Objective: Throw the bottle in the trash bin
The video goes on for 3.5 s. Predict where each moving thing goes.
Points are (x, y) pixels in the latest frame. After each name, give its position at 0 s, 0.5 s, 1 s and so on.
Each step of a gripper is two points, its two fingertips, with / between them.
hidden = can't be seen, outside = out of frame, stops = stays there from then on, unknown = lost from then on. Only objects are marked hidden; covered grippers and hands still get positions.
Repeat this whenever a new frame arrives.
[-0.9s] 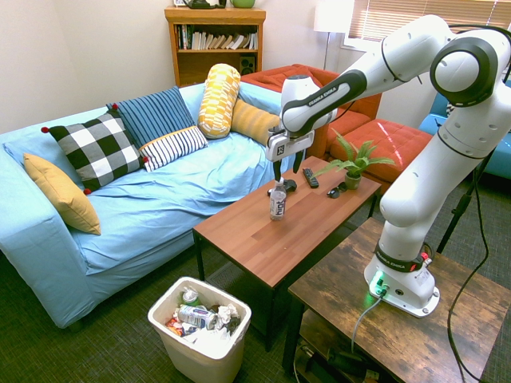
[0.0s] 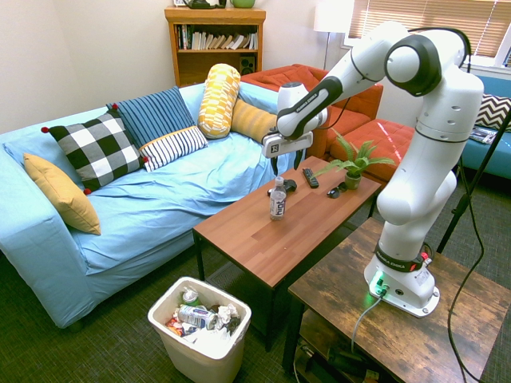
clear plastic water bottle: (278, 200) (278, 200) (278, 200) (271, 193) (264, 187) (248, 182) (216, 214) (192, 247)
robot gripper: (276, 176)/(295, 170) (271, 184)/(291, 178) (271, 187)/(289, 180) (266, 179)/(281, 174) (261, 171)/(272, 168) (247, 167)/(255, 164) (211, 201)/(219, 195) (187, 235)/(195, 227)

